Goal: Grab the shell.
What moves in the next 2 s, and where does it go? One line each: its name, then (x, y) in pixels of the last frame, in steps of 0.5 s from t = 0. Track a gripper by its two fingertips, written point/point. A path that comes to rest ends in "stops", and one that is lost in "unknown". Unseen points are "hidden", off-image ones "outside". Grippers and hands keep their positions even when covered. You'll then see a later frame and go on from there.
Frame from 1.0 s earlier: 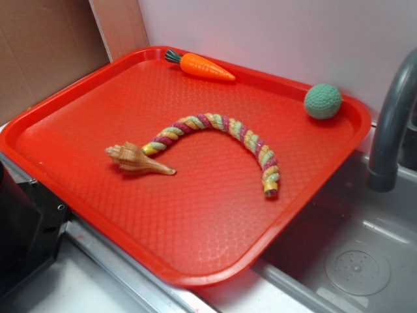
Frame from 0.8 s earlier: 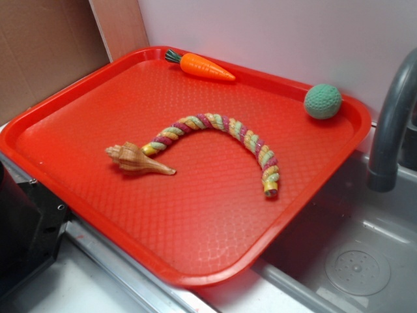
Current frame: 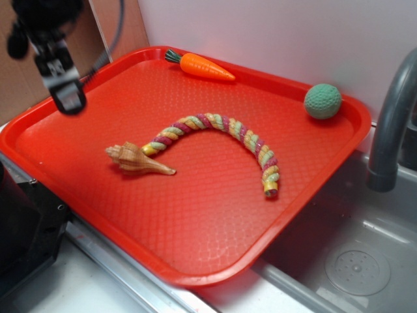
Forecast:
brown spiral seashell: (136, 160) (136, 160) (136, 160) (122, 143) (59, 63)
robot's right gripper: (69, 70)/(82, 95) (129, 126)/(135, 154) (139, 147)/(142, 176) (135, 151)/(140, 177) (57, 60)/(75, 80)

